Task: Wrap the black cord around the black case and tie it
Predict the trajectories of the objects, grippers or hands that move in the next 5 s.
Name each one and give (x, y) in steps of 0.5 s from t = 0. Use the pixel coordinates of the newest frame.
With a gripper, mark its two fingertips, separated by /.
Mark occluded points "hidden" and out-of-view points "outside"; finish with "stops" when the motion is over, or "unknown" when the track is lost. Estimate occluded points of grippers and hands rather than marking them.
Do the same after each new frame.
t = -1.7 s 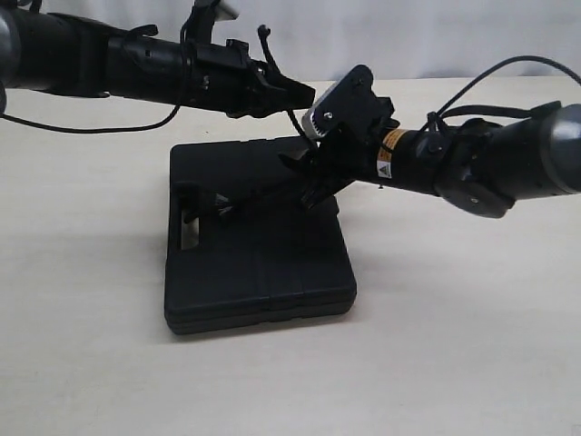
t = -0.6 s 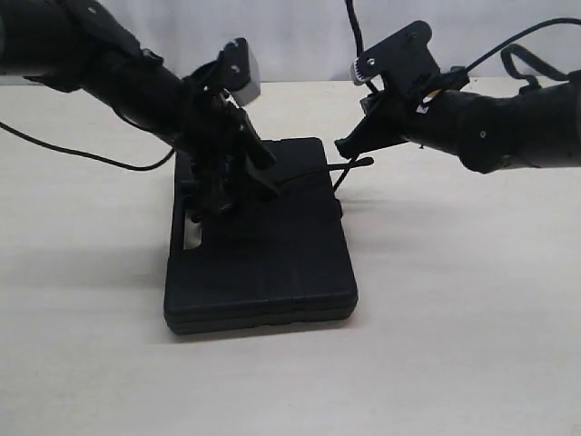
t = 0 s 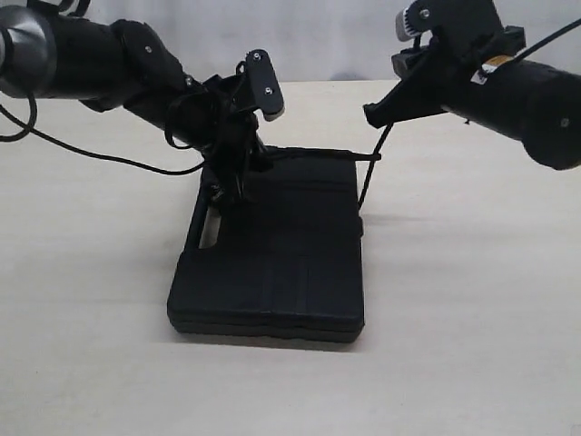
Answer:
black cord: (350, 154) (355, 173) (361, 179) (367, 181) (371, 184) (373, 186) stops
robot's left gripper: (268, 164)/(269, 166) (238, 191)/(238, 192) (234, 195)/(234, 197) (259, 147)/(272, 182) (262, 188)/(263, 190) (244, 194)/(244, 196) (240, 170)/(242, 207) (240, 169)/(242, 206) (292, 169)/(294, 207) (285, 190)/(285, 190) (272, 188)/(272, 188)
robot's right gripper: (396, 62)/(399, 60) (488, 105)/(492, 104) (507, 129)/(511, 128) (524, 125)/(528, 125) (525, 123)/(529, 123) (545, 154)/(549, 154) (529, 147)/outside (409, 220)/(448, 188) (420, 200)/(423, 198) (421, 200)/(424, 198) (446, 205)/(448, 203)

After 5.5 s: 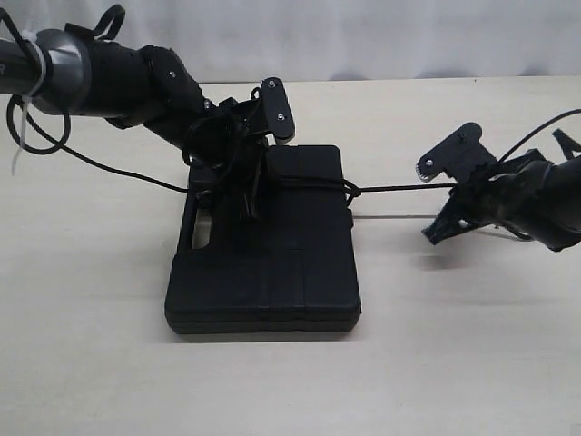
black plastic case: (265, 237) (280, 235) (287, 235) (290, 237) stops
black cord: (376, 189) (385, 186) (386, 178) (386, 171) (387, 174) (390, 180) (393, 186) (395, 191) stops
robot's left gripper: (271, 186)/(271, 186) (268, 177)/(268, 177) (268, 178)/(268, 178) (322, 147)/(324, 152) (308, 166)/(308, 167) (305, 175)/(305, 175) (299, 183)/(299, 183) (294, 182)/(294, 182) stops
robot's right gripper: (461, 195)/(464, 193) (468, 141)/(471, 140) (422, 90)/(425, 88) (419, 95)/(423, 93) (419, 98)/(422, 96) (469, 110)/(472, 109) (490, 134)/(494, 133) (506, 175)/(509, 175) (516, 191)/(566, 183) (440, 192)/(457, 184) (396, 203)/(399, 202)

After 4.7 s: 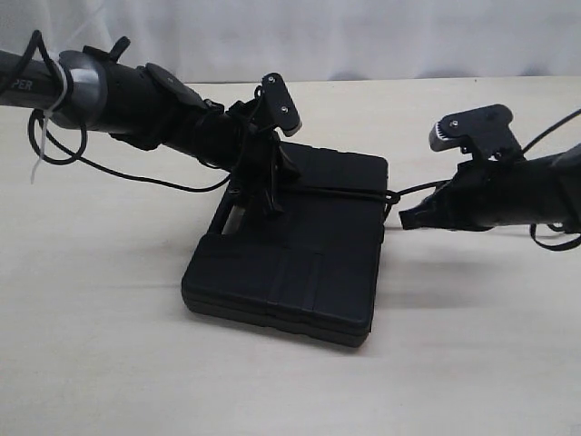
black plastic case: (293, 241) (290, 241) (288, 238) (287, 237) (294, 215) (305, 182) (305, 182) (301, 183) (290, 188) (280, 193) (278, 193)
black cord: (398, 194) (392, 195) (389, 192) (387, 190) (389, 171) (392, 144) (392, 144) (387, 144) (376, 146) (364, 148) (361, 148)
robot's left gripper: (294, 181)/(294, 181) (292, 180)/(292, 180) (269, 140)/(269, 140) (259, 331)/(259, 331) (293, 327)/(293, 327) (304, 249)/(304, 249) (215, 156)/(215, 156) (249, 193)/(249, 193) (227, 196)/(227, 196) (222, 173)/(222, 173) (133, 22)/(133, 22)
robot's right gripper: (427, 208)/(430, 207) (380, 214)/(383, 213) (390, 203)/(393, 202) (395, 209)/(398, 208) (399, 206)/(402, 205) (402, 204)/(405, 203) (407, 201)/(410, 200) (372, 192)/(374, 192) (358, 196)/(360, 196) (376, 167)/(378, 166) (432, 141)/(435, 141)

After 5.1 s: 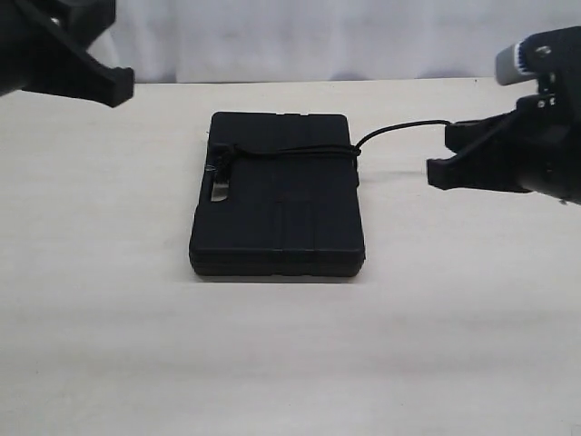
robot's left gripper: (103, 2)/(103, 2) outside outside outside outside outside outside outside outside outside outside
robot's right gripper: (449, 132)/(452, 132) outside outside outside stops

